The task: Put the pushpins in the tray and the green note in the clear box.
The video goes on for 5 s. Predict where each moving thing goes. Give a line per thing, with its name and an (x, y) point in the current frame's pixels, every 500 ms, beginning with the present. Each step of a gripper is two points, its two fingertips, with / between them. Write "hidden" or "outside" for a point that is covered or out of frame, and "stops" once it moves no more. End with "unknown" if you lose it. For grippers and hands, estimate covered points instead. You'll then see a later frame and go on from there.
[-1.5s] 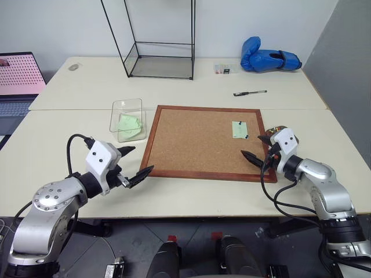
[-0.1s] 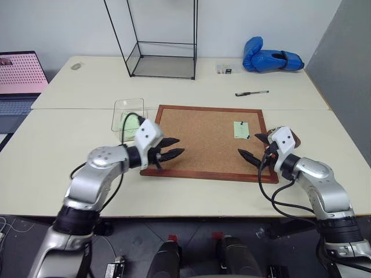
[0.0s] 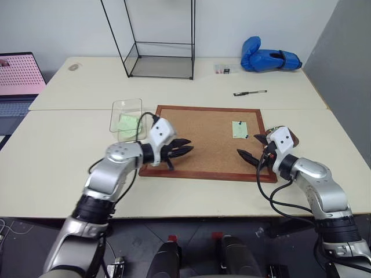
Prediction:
dark pushpin: (240, 123) hidden hidden hidden hidden (249, 111) (271, 128) (277, 134) hidden hidden hidden
left gripper: (191, 141)/(194, 147) (198, 146)/(200, 150) (204, 151)/(205, 153) (206, 152)/(207, 154) stops
right gripper: (237, 149)/(253, 136) (235, 137)/(246, 129) (234, 125)/(239, 122) (238, 121)/(240, 119) (242, 116)/(244, 115) (247, 112)/(248, 110) (270, 129)/(272, 126) (275, 135)/(280, 131) (264, 133)/(276, 124) (248, 138)/(259, 131) (244, 137)/(248, 135)

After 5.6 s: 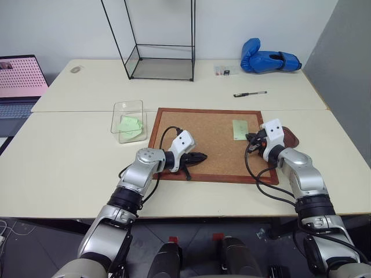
green paper note: (241, 130) (241, 130) (241, 129) (241, 129) (241, 129) (241, 129) (241, 129) (241, 130) (241, 130) (244, 123) (238, 121)
dark pushpin: (247, 137) (247, 133) (256, 129) (280, 135) (280, 135) (280, 135) hidden hidden (280, 136) (280, 136) hidden
left gripper: (207, 155)/(208, 157) (207, 155)/(207, 156) (207, 155)/(207, 156) (207, 155)/(207, 156) (207, 155)/(208, 156) (207, 155)/(208, 156) (207, 155)/(207, 156) (207, 155)/(207, 156) (207, 155)/(207, 156) (207, 155)/(207, 156) (206, 147)/(207, 150)
right gripper: (245, 136)/(248, 134) (246, 133)/(248, 131) (262, 130)/(263, 128) (277, 133)/(279, 131) (277, 135)/(284, 130) (274, 133)/(288, 124) (257, 132)/(273, 123) (244, 135)/(254, 129) (232, 138)/(236, 135) (232, 133)/(234, 131) (227, 132)/(228, 130)

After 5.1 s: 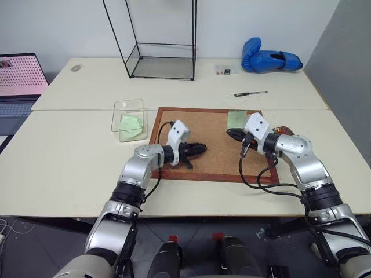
green paper note: (237, 121) (231, 123) (227, 125) (226, 124) (224, 123) (217, 127) (213, 132) (212, 136) (204, 129) (163, 113) (120, 111)
left gripper: (206, 146)/(207, 149) (213, 128)/(223, 134) (219, 123)/(232, 130) (224, 124)/(230, 128) (225, 126)/(226, 128) (219, 126)/(220, 128) (216, 129)/(216, 130) (214, 132)/(214, 134) (205, 126)/(206, 128) (164, 110)/(165, 112) (120, 105)/(120, 107)
right gripper: (226, 132)/(227, 130) (221, 134)/(222, 132) (217, 136)/(219, 134) (217, 137)/(219, 134) (219, 136)/(220, 133) (232, 127)/(234, 124) (248, 127)/(252, 124) (266, 134)/(273, 129) (270, 134)/(282, 124) (243, 131)/(255, 113) (199, 132)/(207, 112)

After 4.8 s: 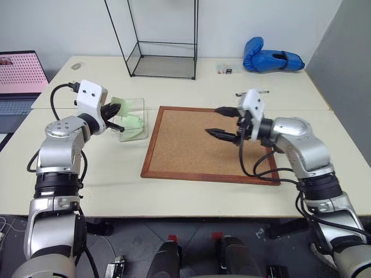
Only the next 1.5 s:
green paper note: (120, 107) (121, 117) (128, 123) (128, 125)
left gripper: (121, 104)/(121, 106) (119, 106)/(119, 108) (112, 106)/(127, 105) (143, 103)/(155, 116)
right gripper: (205, 130)/(214, 110) (190, 136)/(198, 116) (191, 137)/(200, 117) (227, 132)/(242, 118)

